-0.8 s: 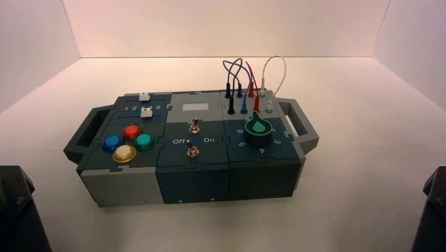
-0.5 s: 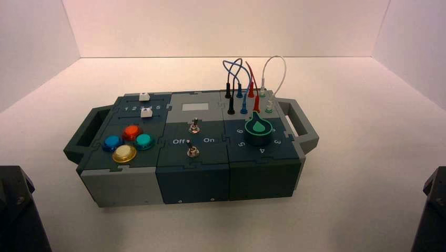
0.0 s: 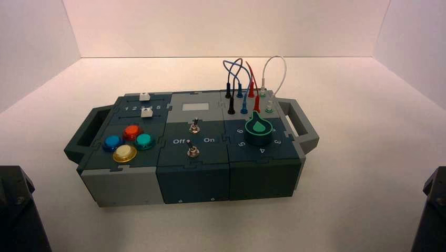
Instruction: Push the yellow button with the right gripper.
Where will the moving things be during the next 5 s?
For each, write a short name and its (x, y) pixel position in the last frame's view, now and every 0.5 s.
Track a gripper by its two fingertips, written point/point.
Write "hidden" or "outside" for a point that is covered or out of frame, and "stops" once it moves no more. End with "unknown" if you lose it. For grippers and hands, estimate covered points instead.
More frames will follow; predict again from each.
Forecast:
robot's left gripper: outside outside (61, 6)/(61, 6) (41, 11)/(42, 11) (44, 20)/(44, 20) (54, 27)/(55, 27) stops
robot's right gripper: outside (303, 8)/(303, 8) (221, 46)/(221, 46) (160, 103)/(161, 103) (134, 126)/(134, 126) (122, 146)/(122, 146) (121, 157)/(121, 157) (118, 161)/(118, 161) (122, 164)/(122, 164) (129, 160)/(129, 159) (131, 142)/(131, 142)

